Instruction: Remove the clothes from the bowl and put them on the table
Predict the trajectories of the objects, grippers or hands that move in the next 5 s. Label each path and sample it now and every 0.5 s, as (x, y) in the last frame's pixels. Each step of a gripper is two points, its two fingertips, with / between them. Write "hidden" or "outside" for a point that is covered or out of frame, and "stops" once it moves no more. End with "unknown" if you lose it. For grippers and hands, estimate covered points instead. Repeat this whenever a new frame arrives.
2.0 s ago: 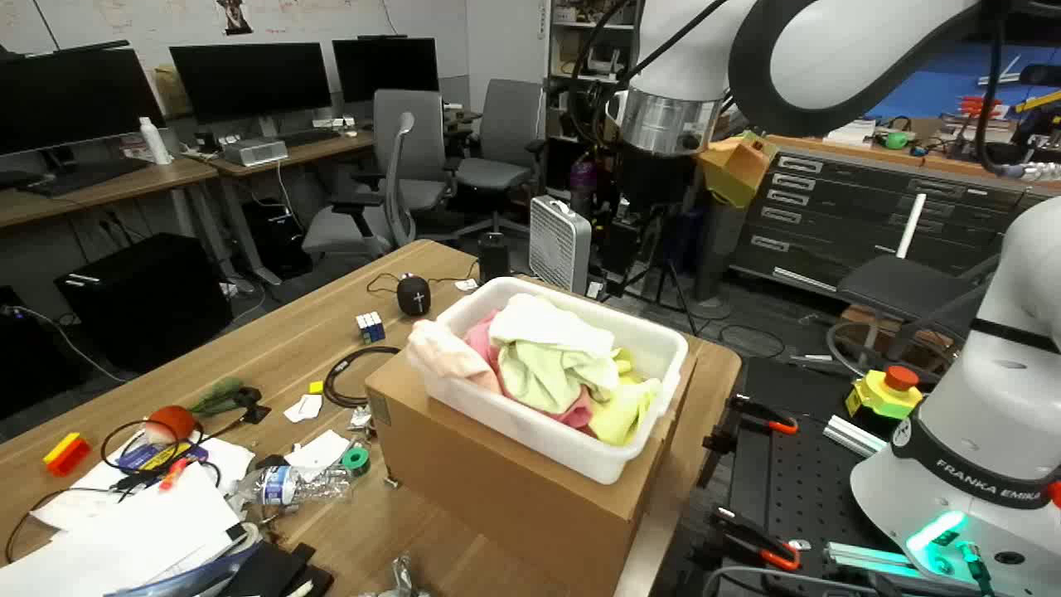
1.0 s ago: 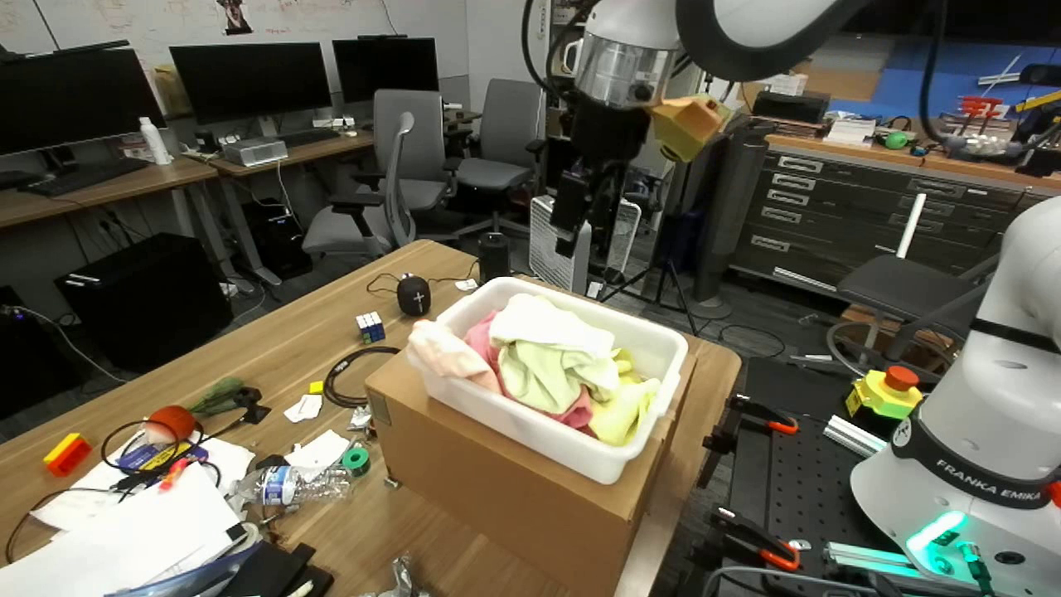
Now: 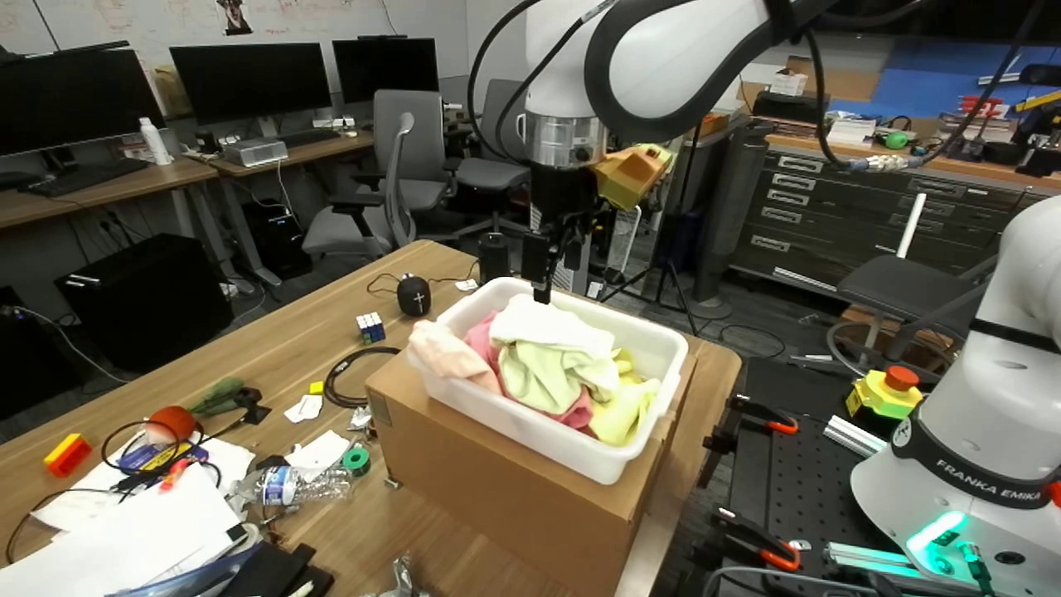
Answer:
pale green cloth: (552, 353) (552, 353) (552, 354) (551, 354) (547, 351) (543, 347) (533, 331) (516, 292) (523, 296) (518, 331) (504, 374)
gripper: (570, 267)/(544, 299) (560, 288)/(533, 321) (565, 314)/(541, 349) (568, 334)/(545, 371) (563, 348)/(548, 373) (552, 359)/(550, 363) (530, 323)/(528, 326) (514, 266)/(511, 268) (529, 276)/(526, 278) (520, 310)/(517, 313) (494, 327)/(491, 330)

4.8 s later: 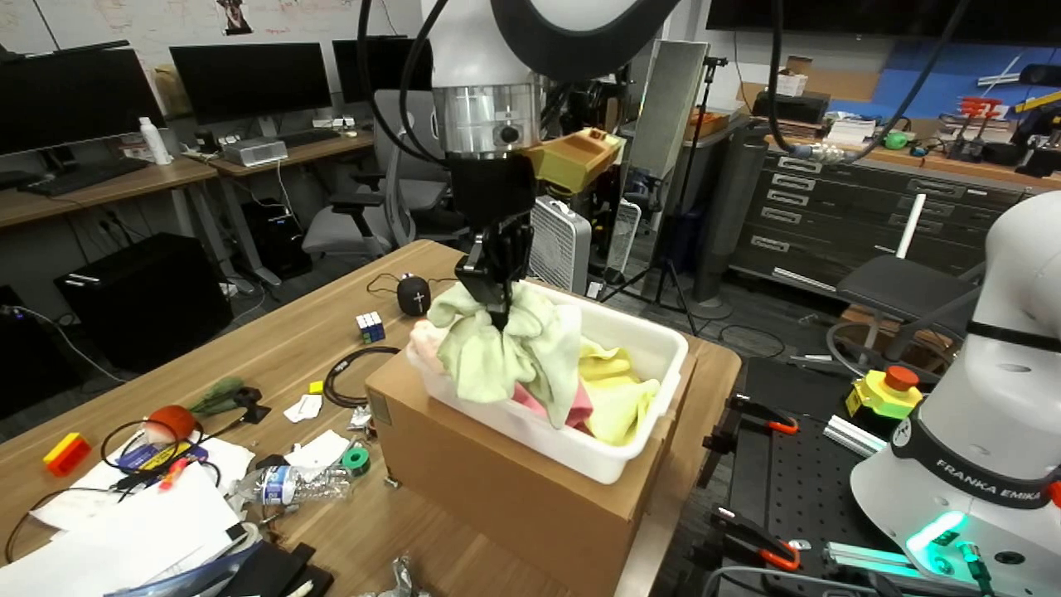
pale green cloth: (507, 345) (500, 418) (492, 491) (485, 550) (481, 570) stops
gripper: (507, 322)/(504, 325) (478, 346)/(475, 350) (482, 432)/(479, 436) (507, 425)/(488, 460) (508, 378)/(479, 429) (513, 307)/(488, 353) (501, 287)/(474, 329) (503, 289)/(474, 326) (502, 303)/(469, 336) (514, 315)/(482, 347) (526, 329)/(496, 362)

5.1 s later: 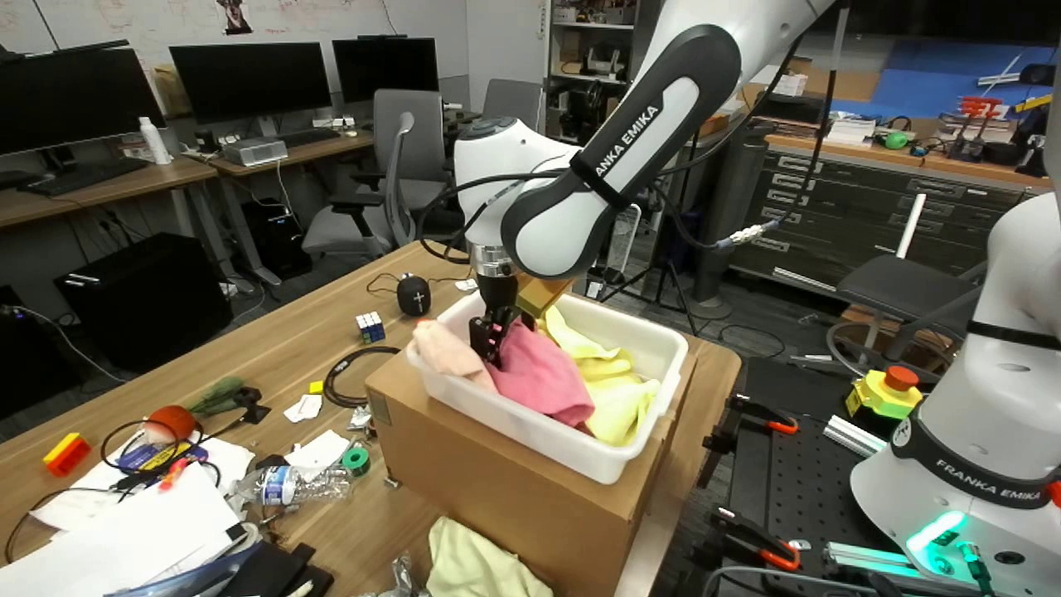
pink cloth: (535, 373) (535, 375) (538, 375) (527, 362) (502, 333) (475, 309) (469, 325) (505, 410) (489, 438) (437, 451) (388, 449)
gripper: (527, 330)/(496, 363) (523, 341)/(502, 364) (518, 354)/(514, 359) (504, 338)/(500, 343) (477, 283)/(471, 287) (451, 255)/(445, 256) (440, 276)/(434, 277) (483, 388)/(477, 391) (491, 444)/(486, 450) (370, 417)/(360, 422) (301, 386)/(289, 390)

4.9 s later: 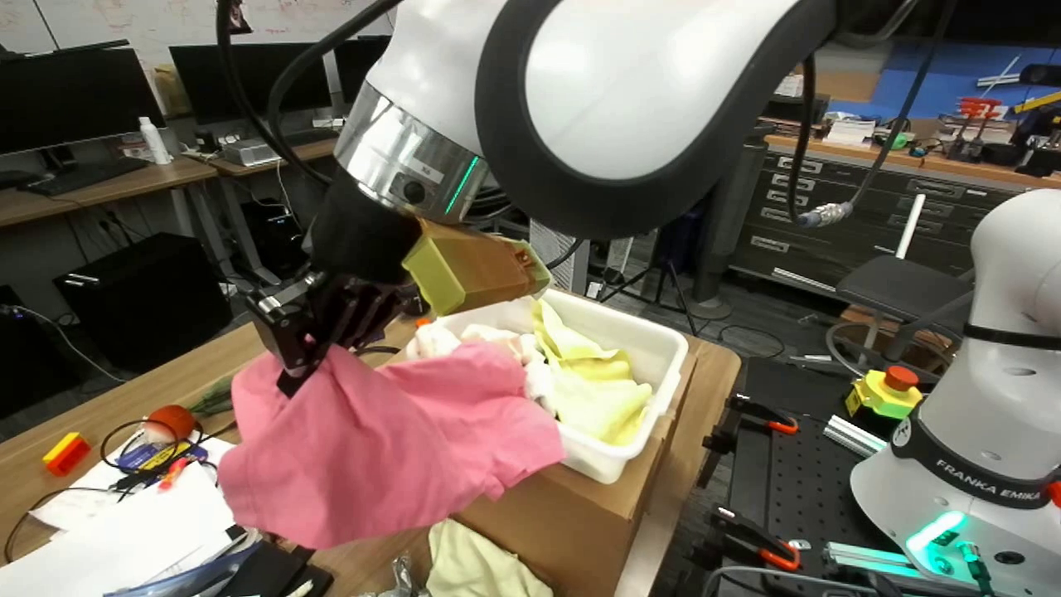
pink cloth: (385, 443) (409, 486) (432, 525) (455, 564) (459, 572) stops
gripper: (303, 387)/(291, 391) (335, 404)/(311, 419) (407, 367)/(362, 416) (440, 332)/(391, 380) (507, 321)/(461, 352) (533, 345)/(481, 366) (532, 335)/(476, 349) (538, 330)/(483, 340) (546, 346)/(491, 359) (552, 363)/(499, 378) (557, 373)/(504, 390)

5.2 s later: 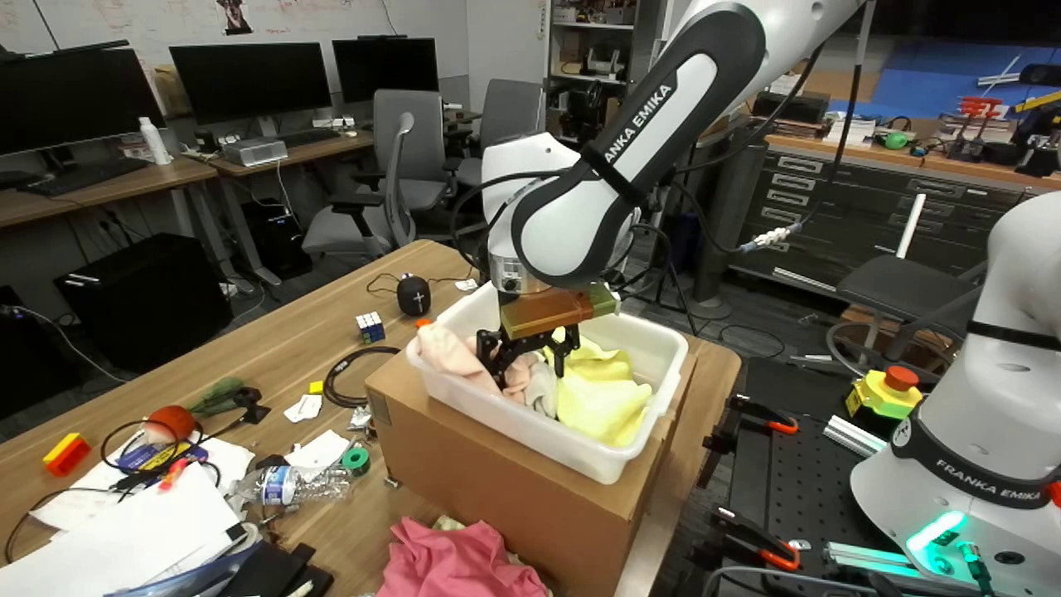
peach shirt: (476, 363) (476, 364) (477, 365) (476, 364) (457, 349) (430, 328) (427, 342) (451, 409) (477, 468) (427, 462) (347, 468)
yellow cloth: (595, 391) (594, 391) (592, 390) (590, 388) (560, 369) (517, 342) (521, 355) (563, 421) (586, 447) (556, 465) (471, 520)
grey-white cloth: (542, 388) (541, 388) (539, 388) (536, 387) (511, 360) (478, 321) (481, 331) (528, 399) (566, 451) (496, 442) (430, 435)
gripper: (557, 374)/(505, 391) (556, 368)/(507, 388) (544, 374)/(515, 387) (533, 378)/(523, 383) (507, 359)/(497, 363) (464, 292)/(452, 295) (441, 280)/(428, 282) (482, 367)/(470, 373) (527, 442)/(517, 452) (459, 422)/(446, 430) (394, 405)/(377, 408)

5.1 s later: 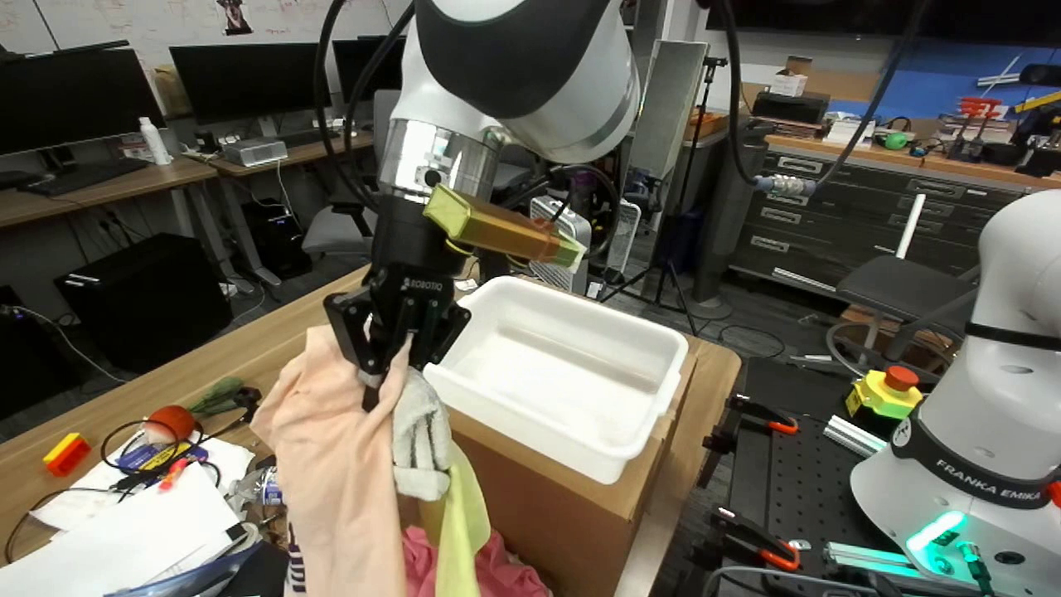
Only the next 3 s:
peach shirt: (337, 469) (390, 585) stops
yellow cloth: (459, 527) (474, 555) stops
grey-white cloth: (421, 434) (431, 562) stops
gripper: (395, 407)/(378, 411) (444, 400)/(396, 429) (492, 327)/(449, 366) (556, 273)/(523, 311) (587, 248)/(558, 279) (573, 228)/(545, 254) (571, 225)/(543, 251)

